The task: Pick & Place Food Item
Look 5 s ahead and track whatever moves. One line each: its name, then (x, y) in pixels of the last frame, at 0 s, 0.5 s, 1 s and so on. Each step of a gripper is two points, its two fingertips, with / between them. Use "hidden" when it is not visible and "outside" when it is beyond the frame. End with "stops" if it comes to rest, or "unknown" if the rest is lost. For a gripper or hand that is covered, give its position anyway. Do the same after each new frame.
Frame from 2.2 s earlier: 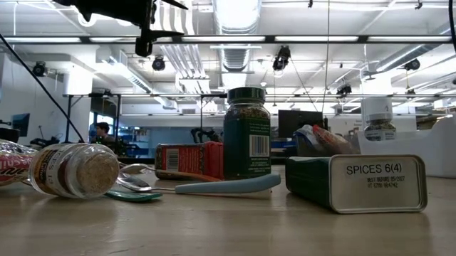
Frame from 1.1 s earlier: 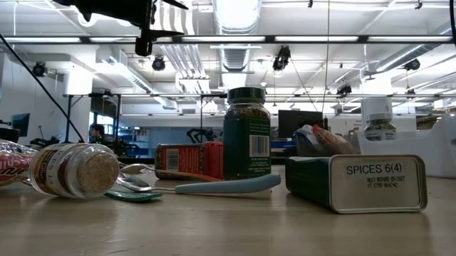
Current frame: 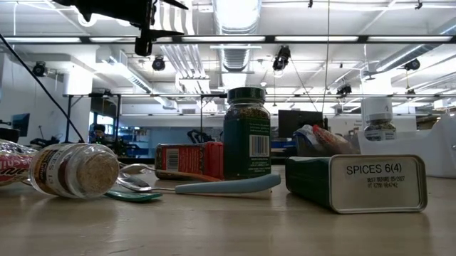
orange snack packet: hidden hidden hidden hidden hidden hidden hidden (148, 86) (181, 4) hidden hidden
robot's left gripper: (184, 33)/(188, 9) (166, 63)/(176, 41) (103, 100)/(114, 83) (96, 128)/(90, 130) (89, 151)/(79, 164) (103, 162)/(95, 172) (95, 167)/(93, 168) (115, 107)/(115, 106) outside outside outside
robot's right gripper: outside outside outside outside outside outside outside outside/(427, 11) outside outside outside

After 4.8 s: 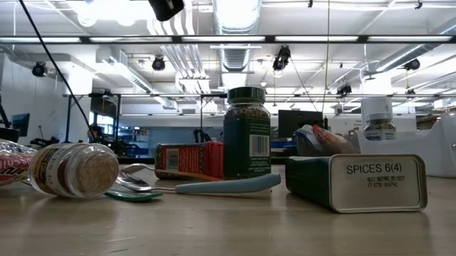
orange snack packet: hidden hidden hidden hidden (299, 1) (331, 11) (380, 47) (403, 81) (409, 107) (400, 121) (392, 131)
robot's right gripper: outside outside outside outside outside outside (387, 38)/(388, 38) (418, 74)/(419, 74) (415, 98)/(415, 98) (399, 115)/(400, 115) (398, 125)/(398, 125)

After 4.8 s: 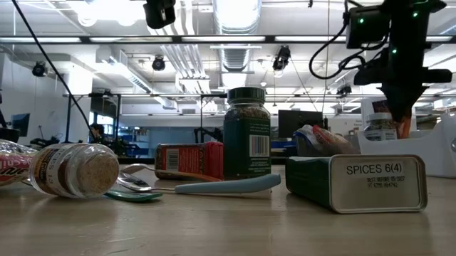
robot's left gripper: outside outside outside outside outside (181, 29)/outside (162, 54)/(163, 15) (131, 77)/(131, 43) (117, 86)/(114, 55) (100, 103)/(96, 75) (99, 102)/(94, 73)
robot's right gripper: (398, 121)/(398, 121) (393, 126)/(394, 126) (396, 127)/(396, 127) (392, 129)/(402, 127) (402, 122)/(419, 120) (381, 87)/(397, 93) (347, 45)/(346, 57) (306, 32)/(294, 46) (268, 28)/(256, 47) (250, 57)/(237, 72) (259, 85)/(243, 93)

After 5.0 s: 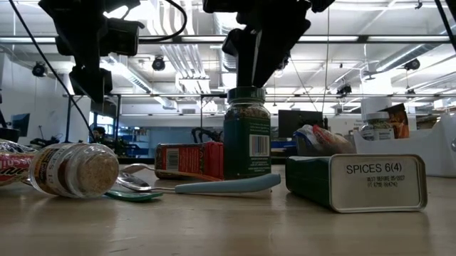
green spice jar: (247, 135) (245, 135) (245, 135) (254, 128) (295, 101) (335, 73) (386, 84) (406, 105) (404, 120) (404, 130) (399, 134)
robot's left gripper: (99, 102)/(94, 73) (97, 101)/(92, 70) (97, 101)/(92, 70) (96, 101)/(91, 69) (97, 101)/(92, 69) (114, 92)/(108, 59) (119, 89)/(114, 55) (119, 89)/(114, 54) (122, 87)/(117, 52) (130, 83)/(126, 46) (134, 83)/(130, 48)
robot's right gripper: (259, 85)/(243, 93) (252, 98)/(238, 103) (251, 105)/(240, 109) (253, 90)/(245, 96) (277, 48)/(276, 60) (327, 41)/(334, 53) (381, 63)/(396, 68) (398, 86)/(416, 86) (395, 101)/(416, 101) (392, 115)/(414, 112) (388, 120)/(410, 117)

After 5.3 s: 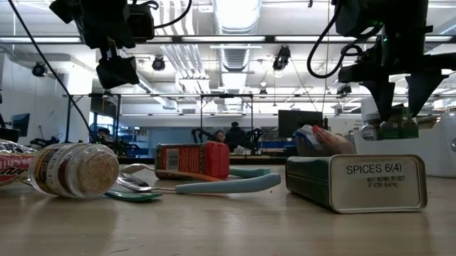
green spice jar: (398, 134) (392, 134) (387, 134) stops
spoon with mint green handle: (229, 171) (229, 171) (229, 171) (229, 171) (229, 171) (229, 171) (229, 171) (231, 171) (235, 171) (245, 139) (274, 97)
robot's left gripper: (136, 83)/(132, 49) (135, 84)/(129, 50) (133, 84)/(127, 50) (131, 83)/(123, 48) (135, 87)/(129, 55) (137, 89)/(131, 58) (133, 91)/(127, 61) stops
robot's right gripper: (387, 121)/(411, 117) (386, 116)/(410, 113) (380, 119)/(403, 117) (371, 115)/(410, 113) (312, 61)/(330, 68) (275, 121)/(283, 123) (249, 158)/(258, 162) (242, 174)/(251, 175) (250, 176)/(252, 175) (254, 160)/(257, 160) (281, 95)/(284, 97)

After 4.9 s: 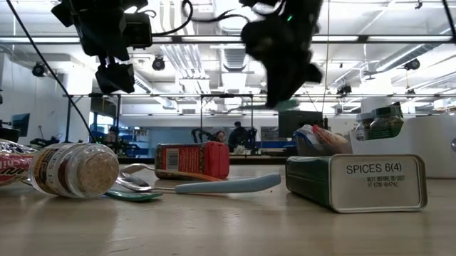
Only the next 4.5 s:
spoon with mint green handle: (254, 108) (354, 53) (431, 42) (444, 51) (452, 57) hidden hidden hidden hidden hidden
robot's left gripper: (131, 92)/(126, 61) (131, 91)/(131, 59) (132, 90)/(134, 58) (136, 87)/(141, 54) (135, 87)/(142, 54) (134, 87)/(145, 54) (133, 87)/(145, 54) (133, 87)/(145, 54) (132, 88)/(145, 55) (167, 93)/(166, 67)
robot's right gripper: (271, 109)/(274, 110) (368, 40)/(371, 46) outside outside outside outside outside outside outside outside

